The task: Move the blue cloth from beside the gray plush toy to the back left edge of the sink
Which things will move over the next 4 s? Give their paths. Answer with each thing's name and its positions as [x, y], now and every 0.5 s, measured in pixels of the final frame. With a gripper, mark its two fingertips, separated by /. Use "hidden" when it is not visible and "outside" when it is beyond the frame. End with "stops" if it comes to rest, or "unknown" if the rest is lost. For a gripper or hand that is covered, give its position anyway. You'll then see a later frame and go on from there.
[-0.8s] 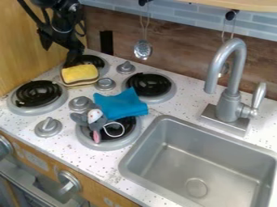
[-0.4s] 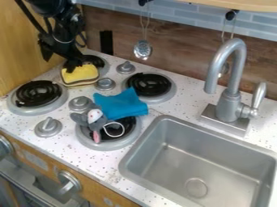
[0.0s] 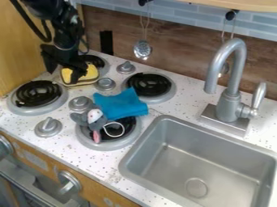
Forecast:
blue cloth: [121, 105] [121, 105] [121, 105] [121, 105] [133, 108] [148, 112] [160, 114] [169, 115] [170, 118]
black robot gripper: [51, 73]/[73, 83] [64, 80]/[86, 90] [78, 87]/[98, 96] [92, 94]/[111, 102] [109, 99]/[127, 109] [128, 104]/[145, 115] [146, 99]/[163, 108] [165, 94]/[182, 100] [175, 96]/[193, 102]

